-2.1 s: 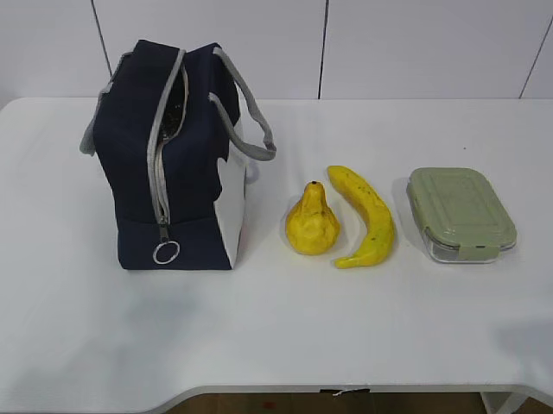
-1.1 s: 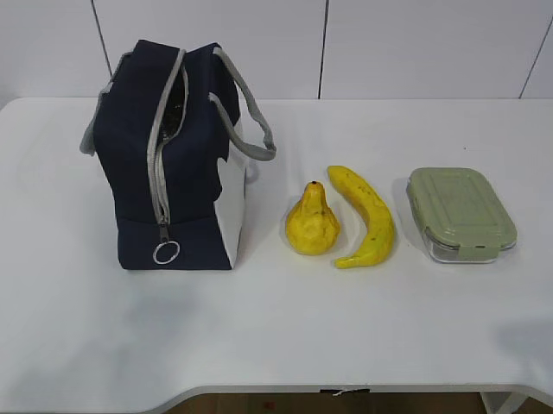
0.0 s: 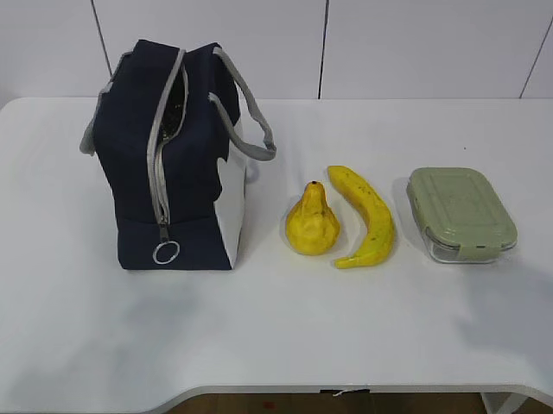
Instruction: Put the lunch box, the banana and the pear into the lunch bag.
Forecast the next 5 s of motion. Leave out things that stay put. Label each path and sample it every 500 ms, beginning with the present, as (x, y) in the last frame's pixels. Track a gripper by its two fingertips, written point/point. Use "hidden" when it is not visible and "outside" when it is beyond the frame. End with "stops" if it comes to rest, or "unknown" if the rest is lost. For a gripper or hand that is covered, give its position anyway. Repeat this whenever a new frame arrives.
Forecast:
robot's right gripper: outside outside (532, 114)/outside (486, 134)/(541, 137) (498, 138)/(544, 148) (496, 172)/(527, 185) (493, 185)/(519, 199) (491, 193)/(515, 208) (478, 199)/(499, 216) (473, 196)/(490, 213) (473, 196)/(488, 210)

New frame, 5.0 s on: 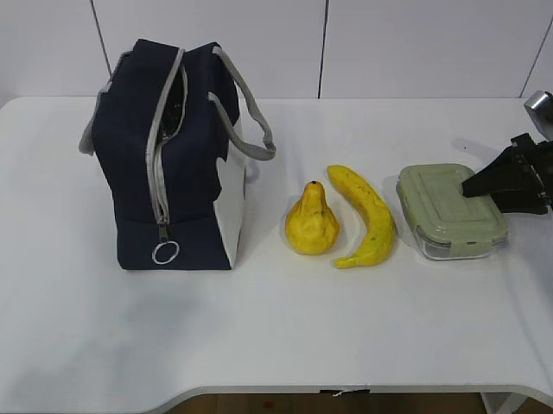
lunch box with green lid: (452, 211) (452, 211) (452, 211) (457, 199) (461, 186) (469, 141) (468, 128) (467, 123) stops
robot's left gripper: outside outside outside outside outside outside outside (21, 28)/(52, 8) (98, 70)/(132, 55) (106, 87)/(140, 75) (107, 84)/(138, 72)
robot's right gripper: (473, 196)/(488, 210) (473, 196)/(487, 210) (473, 195)/(486, 209) (471, 194)/(485, 209) (484, 167)/(499, 183) (494, 120)/(509, 140) (494, 107)/(508, 128) stops

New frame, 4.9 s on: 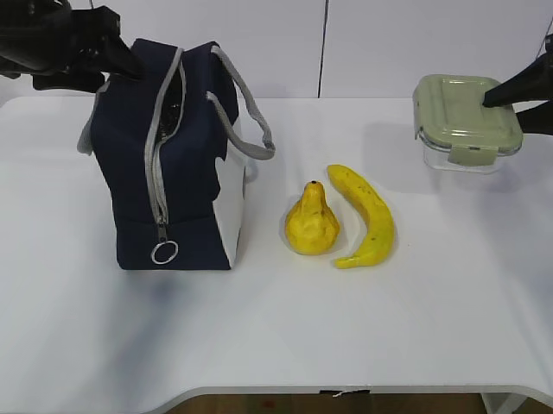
navy lunch bag: (172, 158) (172, 156) (172, 154) (165, 153) (167, 155) (176, 159) (178, 156) (179, 151) (178, 145) (171, 137) (196, 142)
lunch box with green lid: (467, 122) (467, 122) (469, 111) (431, 71) (360, 60) (272, 78) (234, 102) (216, 127) (200, 148) hidden hidden
robot's left gripper: (106, 83)/(138, 71) (126, 87)/(134, 84) (134, 84)/(134, 84) (123, 66)/(123, 66) (148, 70)/(148, 70) (159, 71)/(159, 71) (161, 61)/(161, 61) (180, 47)/(180, 47) (183, 42)/(183, 42) (187, 35)/(187, 35) (189, 31)/(189, 31)
robot's right gripper: (493, 103)/(507, 125) (493, 103)/(507, 125) (494, 98)/(507, 121) (483, 51)/(498, 76) (381, 1)/(401, 28) (293, 30)/(317, 57) (273, 65)/(299, 84) (239, 88)/(266, 105) (196, 106)/(224, 120) (188, 86)/(216, 100) (182, 86)/(212, 102)

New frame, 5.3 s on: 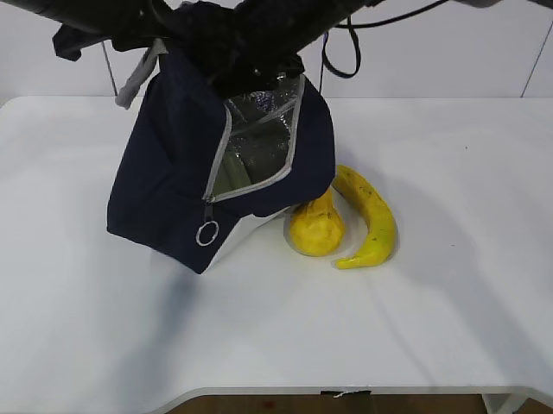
navy lunch bag: (213, 146) (193, 146) (186, 147) stops
lunch box with green lid: (214, 179) (189, 184) (179, 188) (174, 190) stops
yellow banana: (369, 217) (369, 217) (369, 217) (369, 217) (369, 217) (369, 217) (369, 217) (369, 218) (370, 218) (391, 163) (397, 109)
robot's left gripper: (186, 32)/(186, 32) (145, 44)/(145, 44) (139, 52)/(139, 52) (135, 54)/(135, 54) stops
robot's right gripper: (187, 80)/(218, 91) (265, 37)/(301, 36) (322, 115)/(355, 105) (365, 163)/(397, 148) (382, 170)/(415, 159) (368, 192)/(398, 182) (359, 198)/(388, 188) (356, 206)/(384, 196) (357, 210)/(378, 202) (369, 184)/(388, 176) (395, 96)/(417, 87)

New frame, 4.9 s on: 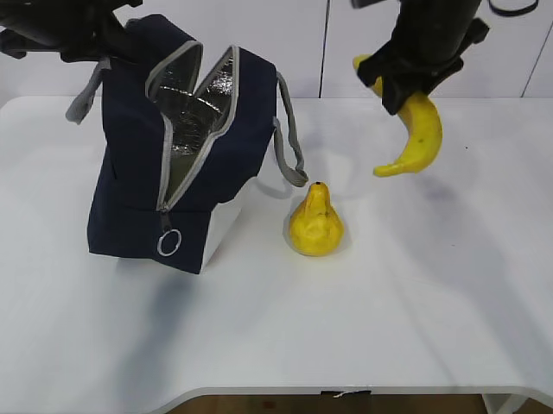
navy lunch bag: (181, 148) (185, 147) (194, 147) (197, 147) (199, 145) (196, 146) (188, 148) (184, 149) (181, 149) (175, 151) (170, 154)
lunch box with green lid: (173, 190) (178, 189) (188, 186) (191, 186) (193, 184) (190, 185) (181, 189) (177, 190) (174, 191) (168, 191) (162, 191)
yellow banana: (410, 117) (331, 65) (236, 53) (235, 110) (230, 133) (226, 143) (216, 146) (213, 147) (210, 147) (202, 145) (194, 145)
robot's left gripper: (135, 55)/(135, 55) (141, 51)/(141, 51) (158, 47)/(158, 47) (158, 46)/(158, 46) (157, 39)/(157, 39) (153, 41)/(153, 41) (141, 51)/(141, 51) (140, 54)/(140, 54) (135, 55)/(135, 55) (135, 68)/(135, 68) (134, 68)/(134, 68)
robot's right gripper: (395, 110)/(417, 100) (317, 60)/(339, 60) (232, 32)/(255, 36) (232, 107)/(252, 106) (229, 112)/(258, 110) (250, 86)/(289, 77) (292, 88)/(333, 74) (318, 139)/(359, 123) (318, 161)/(355, 146) (311, 183)/(346, 167) (303, 194)/(336, 178)

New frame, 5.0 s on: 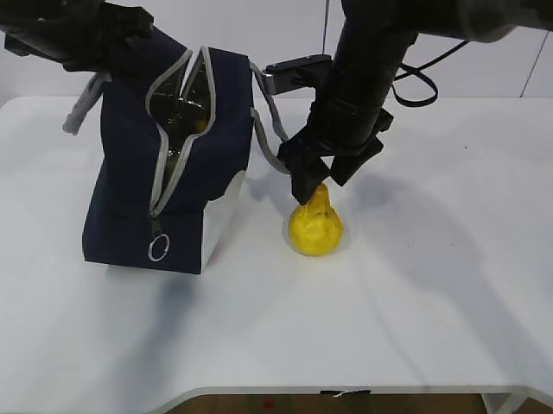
navy lunch bag: (170, 154) (170, 154) (170, 154) (170, 154) (171, 153) (176, 152) (180, 152) (184, 151) (181, 151) stops
lunch box with green lid: (162, 191) (162, 191) (162, 191) (162, 191) (163, 191) (168, 191) (172, 191) (175, 191) (174, 191) stops
yellow banana: (194, 145) (194, 145) (194, 145) (194, 145) (194, 145) hidden hidden hidden hidden (206, 147) (204, 147)
yellow pear: (316, 223) (316, 223) (316, 223) (319, 200) (316, 155) (276, 134) (236, 113) (205, 99) (208, 114) (211, 129) (209, 129)
robot's left gripper: (134, 68)/(134, 68) (135, 68)/(135, 68) (135, 68)/(135, 68) (135, 68)/(135, 68) (135, 68)/(135, 68) (144, 64)/(144, 64) (152, 61)/(152, 61) (154, 61)/(154, 61) (154, 61)/(154, 61) (145, 64)/(145, 64) (139, 66)/(139, 66)
robot's right gripper: (304, 194)/(338, 179) (300, 206)/(332, 191) (305, 209)/(325, 200) (313, 197)/(332, 187) (323, 127)/(343, 116) (291, 40)/(316, 34) (233, 27)/(257, 26) (203, 85)/(227, 83) (212, 60)/(251, 58) (261, 61)/(297, 63) (250, 93)/(279, 96)

